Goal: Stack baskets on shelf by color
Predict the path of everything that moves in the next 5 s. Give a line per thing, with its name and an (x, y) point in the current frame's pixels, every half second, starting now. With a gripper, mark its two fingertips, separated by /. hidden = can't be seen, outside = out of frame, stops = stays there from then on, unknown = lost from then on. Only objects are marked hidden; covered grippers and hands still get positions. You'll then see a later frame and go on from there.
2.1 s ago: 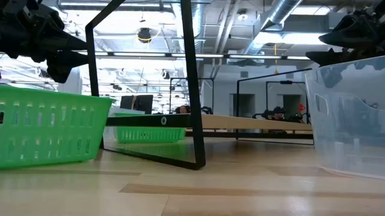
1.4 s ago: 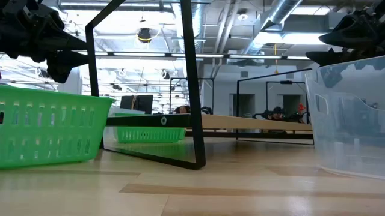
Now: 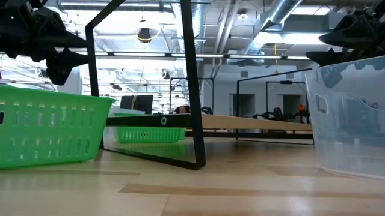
clear plastic bin: (360, 118) (360, 118) (360, 118) (360, 118) (360, 118) (360, 118) (360, 118) (360, 118) (360, 118) (374, 85) (324, 31)
robot's left gripper: (93, 60)/(89, 48) (95, 61)/(93, 48) (96, 67)/(98, 53) (96, 67)/(98, 54) stops
robot's right gripper: (320, 41)/(307, 58) (320, 41)/(307, 58) (320, 38)/(306, 55) (317, 36)/(307, 57) outside/(315, 0) outside outside/(378, 1) outside outside outside (319, 48)/(319, 48)

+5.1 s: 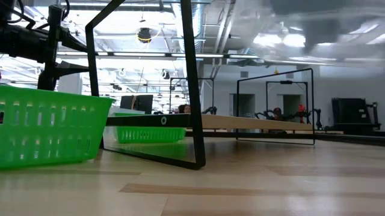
clear plastic bin: (316, 24) (267, 77) (255, 91) (252, 94) (252, 94) (252, 94) (254, 97) (257, 100) stops
robot's left gripper: (95, 70)/(98, 57) (95, 70)/(98, 57) (95, 70)/(98, 57) (95, 70)/(98, 57) (95, 70)/(98, 57) (95, 69)/(98, 56) (95, 70)/(98, 56) (95, 70)/(98, 56) (98, 44)/(98, 29) (98, 18)/(100, 4) (58, 80)/(56, 77)
robot's right gripper: (301, 49)/(301, 49) (253, 94)/(253, 94) (250, 99)/(251, 100) (238, 74)/(244, 79) (223, 61)/(223, 62) (229, 82)/(229, 82) (231, 94)/(231, 95) (227, 97)/(228, 97) (185, 42)/(186, 43) (183, 29)/(188, 37) (186, 31)/(192, 40)

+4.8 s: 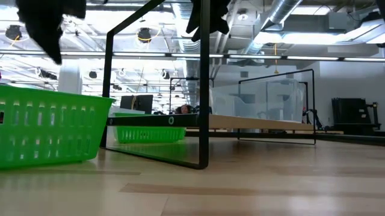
clear plastic bin: (75, 125) (75, 125) (75, 125) (75, 125) (78, 87) (105, 38) (135, 44) (163, 35) (179, 32) (187, 29) (190, 28)
robot's left gripper: (60, 66)/(59, 63) (54, 98)/(49, 97) (52, 110)/(50, 111) (53, 115)/(53, 115) (77, 70)/(77, 70) (93, 18)/(93, 18) (128, 29)/(128, 29) (160, 15)/(160, 15) (173, 13)/(173, 13) (184, 1)/(184, 1) (182, 10)/(182, 10)
robot's right gripper: (186, 31)/(192, 40) (187, 31)/(192, 40) (188, 31)/(193, 39) (190, 32)/(195, 40) (194, 30)/(199, 38) (200, 12)/(203, 20) outside outside outside (215, 7)/(206, 11) (216, 10)/(208, 13)

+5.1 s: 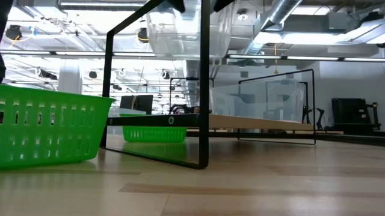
clear plastic bin: (190, 28) (194, 30) (193, 25) (223, 26) (254, 28) (254, 45) (254, 62) (255, 63) (255, 65) (254, 69) (255, 70)
robot's left gripper: (182, 14)/(182, 14) (187, 15)/(187, 15) (188, 14)/(188, 13) outside outside outside stops
robot's right gripper: (214, 10)/(207, 13) (218, 17)/(214, 19) (217, 19)/(217, 19) (236, 28)/(236, 28) (265, 16)/(265, 16) (265, 37)/(265, 37) (266, 47)/(266, 47) (266, 47)/(266, 47) (270, 54)/(270, 54) (265, 55)/(265, 55) (264, 55)/(265, 55)

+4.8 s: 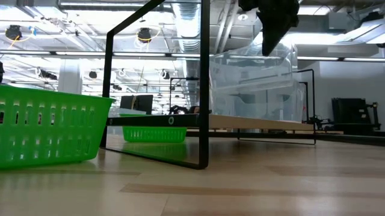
clear plastic bin: (254, 69) (255, 71) (256, 73) (254, 74) (253, 74) (257, 92) stops
robot's left gripper: outside outside outside outside outside outside outside (132, 53)/(134, 49) (107, 94)/(109, 92) (109, 107)/(109, 108) (102, 119)/(102, 120)
robot's right gripper: (264, 55)/(265, 55) (263, 56)/(264, 57) (260, 58)/(261, 59) (259, 58)/(260, 58) (258, 60)/(259, 60) (262, 75)/(266, 77) (249, 26)/(255, 34) outside outside/(254, 6) stops

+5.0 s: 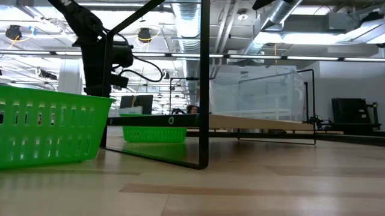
frosted plastic bin: (110, 121) (99, 110) (129, 55) (154, 54) (179, 54) (209, 56) (211, 80) (211, 80) (211, 80) (211, 80) (214, 80)
robot's left gripper: (102, 119)/(102, 120) (107, 101)/(107, 101) (142, 37)/(142, 37) (155, 21)/(155, 21) (170, 24)/(170, 24) (195, 19)/(193, 18) (191, 8)/outside outside outside outside outside
robot's right gripper: outside/(253, 8) outside/(252, 7) outside/(251, 5) outside/(253, 7) outside/(255, 9) (259, 4)/(262, 13) (259, 5)/(262, 16) (212, 20)/(218, 34) (185, 26)/(195, 45) (173, 28)/(183, 48) (170, 48)/(181, 67)

